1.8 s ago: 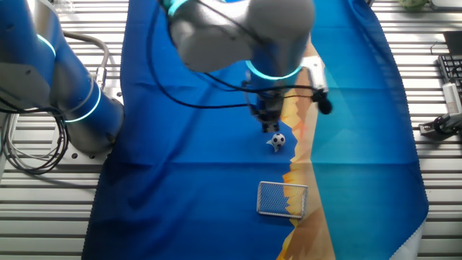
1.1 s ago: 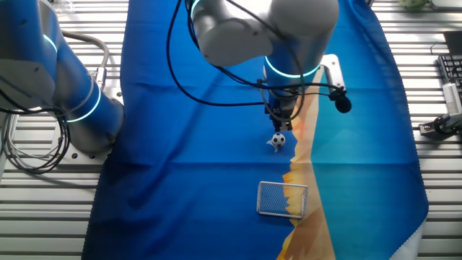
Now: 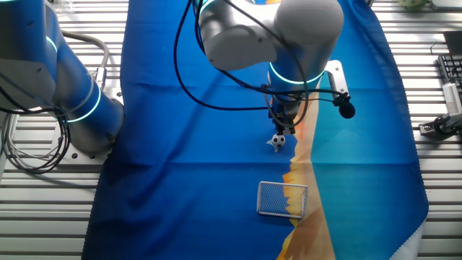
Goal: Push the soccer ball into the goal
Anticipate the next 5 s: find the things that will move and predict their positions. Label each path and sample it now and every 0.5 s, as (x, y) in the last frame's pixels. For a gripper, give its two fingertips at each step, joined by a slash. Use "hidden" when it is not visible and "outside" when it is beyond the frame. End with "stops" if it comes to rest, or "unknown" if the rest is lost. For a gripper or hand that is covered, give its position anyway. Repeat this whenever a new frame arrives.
small black-and-white soccer ball: (279, 140) (279, 140) (279, 140) (279, 140) (279, 140) (279, 146) (281, 151) (282, 153) stops
gripper: (280, 128)/(280, 128) (278, 130)/(278, 130) (278, 130)/(278, 130) (278, 129)/(278, 129) (278, 130)/(278, 130) (277, 137)/(277, 137) (278, 143)/(278, 143) (281, 145)/(281, 145) (281, 144)/(281, 144) (289, 144)/(289, 144) (289, 144)/(289, 144)

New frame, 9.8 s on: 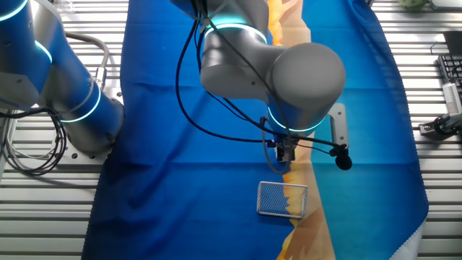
gripper: (282, 147)/(282, 147) (281, 149)/(281, 149) (282, 152)/(282, 152) (282, 151)/(282, 151) (285, 147)/(285, 147) (287, 142)/(287, 142) (288, 139)/(288, 139) (288, 139)/(288, 139) (289, 139)/(289, 139) (288, 141)/(288, 141) (287, 144)/(287, 144)

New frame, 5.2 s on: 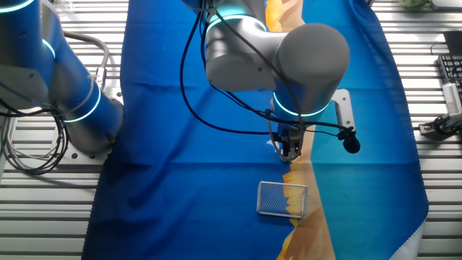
small black-and-white soccer ball: (287, 155) (288, 157) (289, 162) (290, 165) (292, 170) (296, 180) (297, 189) stops
gripper: (287, 145)/(287, 145) (287, 147)/(287, 147) (286, 150)/(286, 150) (286, 152)/(286, 152) (287, 156)/(287, 156) (290, 162)/(290, 162) (288, 172)/(288, 172) (290, 172)/(290, 172) (291, 171)/(291, 171) (291, 165)/(291, 165) (290, 134)/(290, 134)

